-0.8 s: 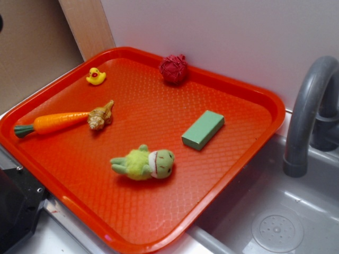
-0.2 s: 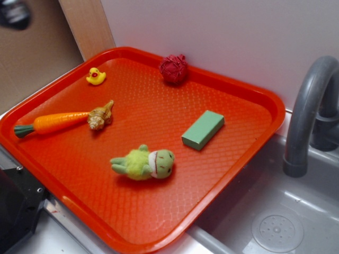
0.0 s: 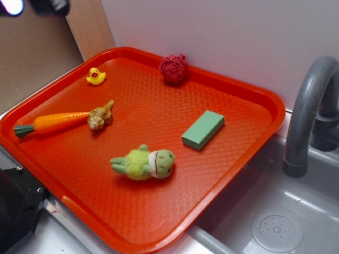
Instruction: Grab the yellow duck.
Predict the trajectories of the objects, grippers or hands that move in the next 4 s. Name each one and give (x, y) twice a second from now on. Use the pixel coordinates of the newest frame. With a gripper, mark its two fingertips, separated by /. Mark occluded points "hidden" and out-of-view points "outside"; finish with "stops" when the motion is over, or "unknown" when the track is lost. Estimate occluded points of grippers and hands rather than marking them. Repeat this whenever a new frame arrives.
yellow rubber duck: (96, 77) (96, 77) (96, 77) (96, 77) (96, 77) (95, 77) (91, 69) (82, 49) (73, 30)
robot's right gripper: (18, 15)/(54, 16) (53, 2)/outside (69, 20)/(107, 13) (71, 57)/(106, 55) (79, 75)/(112, 72) (90, 75)/(109, 74) (91, 68)/(105, 71) (90, 59)/(101, 66) (71, 27)/(81, 33)

